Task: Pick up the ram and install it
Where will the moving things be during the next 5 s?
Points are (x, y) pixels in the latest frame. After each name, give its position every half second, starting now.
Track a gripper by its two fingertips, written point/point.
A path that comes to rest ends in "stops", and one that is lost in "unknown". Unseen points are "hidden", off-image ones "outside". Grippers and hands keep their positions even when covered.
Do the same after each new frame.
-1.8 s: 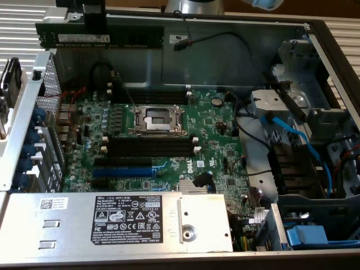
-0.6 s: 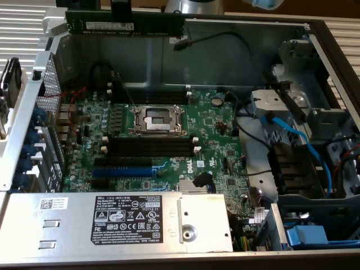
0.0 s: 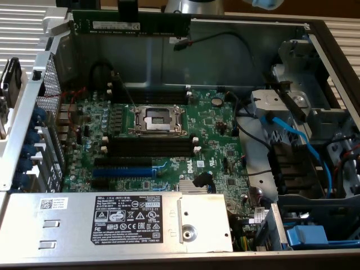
green RAM stick: (132, 24) (132, 24) (133, 23) (133, 22) (139, 23) (143, 24) (144, 28) (146, 31) (148, 35) (150, 38) (151, 37)
gripper: (129, 17)/(129, 18) (130, 17)/(130, 18) (130, 17)/(130, 18) (131, 16)/(131, 17) (134, 15)/(134, 16) (142, 17)/(142, 18) (143, 19)/(143, 20) (143, 23)/(144, 24) (146, 29)/(146, 30) (149, 33)/(148, 34) (149, 31)/(149, 32)

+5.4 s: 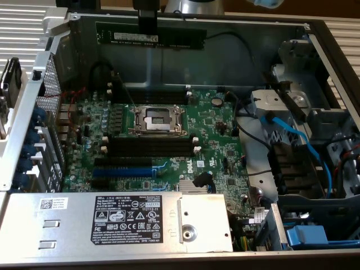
green RAM stick: (151, 35) (150, 38) (149, 40) (149, 42) (148, 43) (148, 44) (148, 46) (148, 49) (149, 56) (149, 62) (149, 68)
gripper: (149, 30)/(149, 31) (148, 32)/(148, 33) (147, 34)/(147, 35) (146, 37)/(146, 38) (146, 38)/(146, 39) (146, 38)/(146, 39) (147, 40)/(147, 41) (147, 44)/(147, 45) (147, 50)/(147, 52) (147, 57)/(147, 58) (147, 62)/(147, 63)

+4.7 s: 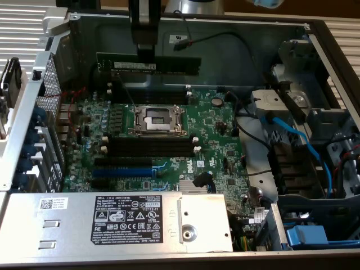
green RAM stick: (149, 64) (149, 70) (149, 76) (149, 82) (151, 89) (151, 94) (151, 100) (153, 105) (154, 111) (156, 116) (157, 121)
gripper: (147, 59)/(147, 60) (147, 65)/(147, 66) (147, 71)/(147, 72) (147, 78)/(147, 79) (149, 84)/(149, 85) (149, 90)/(149, 91) (149, 96)/(149, 97) (152, 103)/(152, 104) (156, 108)/(156, 109) (156, 112)/(156, 114) (155, 117)/(155, 118)

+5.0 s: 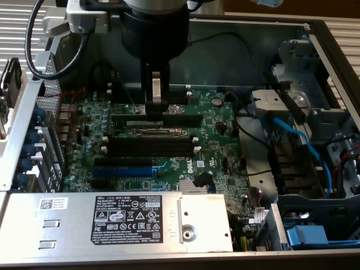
green RAM stick: (157, 121) (156, 124) (155, 126) (155, 127) (155, 128) (154, 129) (154, 131) (154, 132) stops
gripper: (155, 117)/(155, 118) (154, 121)/(154, 122) (153, 123)/(154, 124) (153, 124)/(153, 125) (153, 124)/(153, 125) (153, 126)/(153, 127) (153, 128)/(153, 129) (153, 129)/(153, 130) stops

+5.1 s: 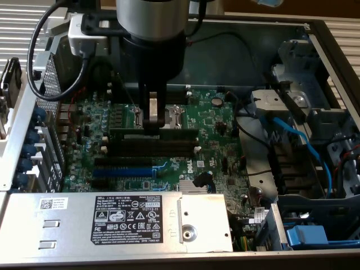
green RAM stick: (154, 134) (153, 135) (153, 135) (152, 137) (152, 138) (151, 139) stops
gripper: (152, 131)/(152, 133) (152, 133)/(152, 134) (151, 133)/(152, 134) (151, 134)/(151, 135) (151, 136)/(151, 137) (149, 137)/(149, 138) stops

